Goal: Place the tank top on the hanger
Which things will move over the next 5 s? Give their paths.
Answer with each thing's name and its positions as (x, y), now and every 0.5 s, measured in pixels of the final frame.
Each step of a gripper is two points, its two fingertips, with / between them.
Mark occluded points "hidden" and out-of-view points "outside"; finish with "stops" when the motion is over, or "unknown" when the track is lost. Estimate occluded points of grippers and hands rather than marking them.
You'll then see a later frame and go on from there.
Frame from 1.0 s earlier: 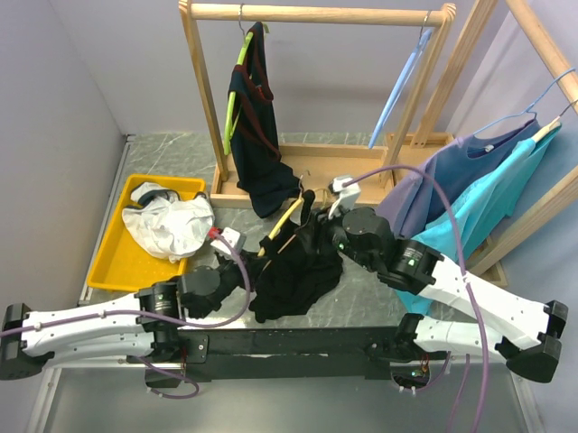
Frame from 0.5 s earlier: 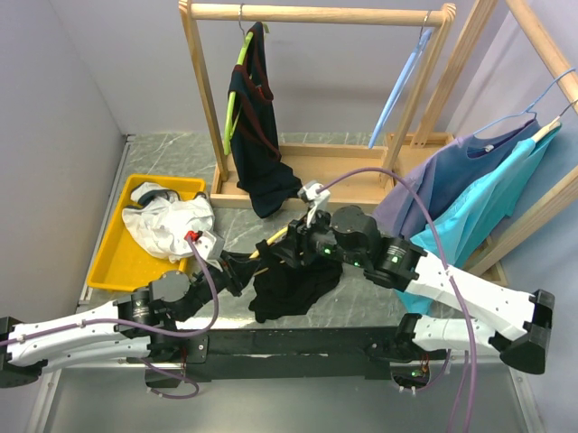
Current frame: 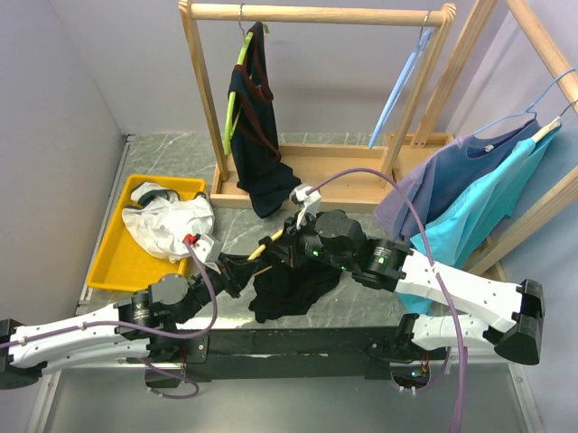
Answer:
black tank top: (296, 275) (296, 268) (296, 263) (290, 239) (288, 210) (288, 179) (288, 171) (289, 168) (292, 168) (293, 166) (294, 159)
yellow hanger: (284, 238) (285, 230) (285, 215) (269, 168) (279, 114) (285, 90) (285, 80) (282, 80) (283, 86) (281, 83) (278, 81)
robot's left gripper: (257, 257)/(260, 259) (251, 255)/(254, 257) (240, 250)/(242, 253) (228, 212)/(232, 214) (253, 145)/(258, 146) (260, 116)/(265, 117) (266, 99)/(271, 100) (251, 123)/(281, 129) (255, 202)/(281, 215) (253, 240)/(283, 245) (277, 228)/(303, 229)
robot's right gripper: (269, 244)/(270, 244) (284, 225)/(299, 221) (322, 214)/(342, 213) (351, 197)/(372, 200) (354, 187)/(375, 190) (337, 193)/(361, 193) (311, 217)/(334, 213) (307, 228)/(330, 223) (305, 250)/(329, 246) (312, 266)/(335, 263) (315, 266)/(338, 264)

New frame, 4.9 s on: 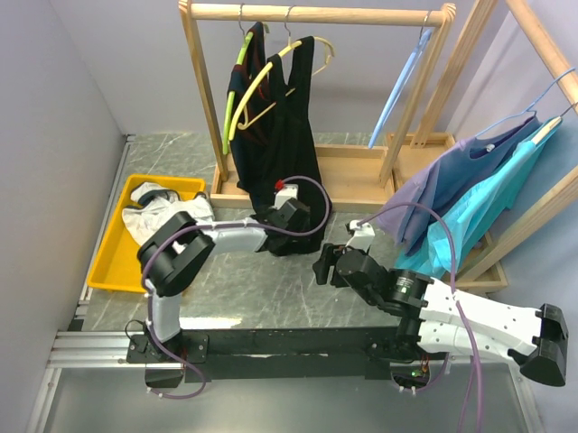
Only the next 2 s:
black tank top: (294, 161) (296, 149) (298, 109) (300, 124) (300, 127)
robot's left gripper: (274, 230)/(302, 232) (309, 210)/(309, 210) (313, 128)/(322, 127) (295, 193)/(323, 199) (275, 241)/(303, 249)
robot's right gripper: (314, 266)/(337, 264) (321, 264)/(344, 263) (322, 260)/(346, 258) (322, 260)/(346, 259) (319, 257)/(348, 254)

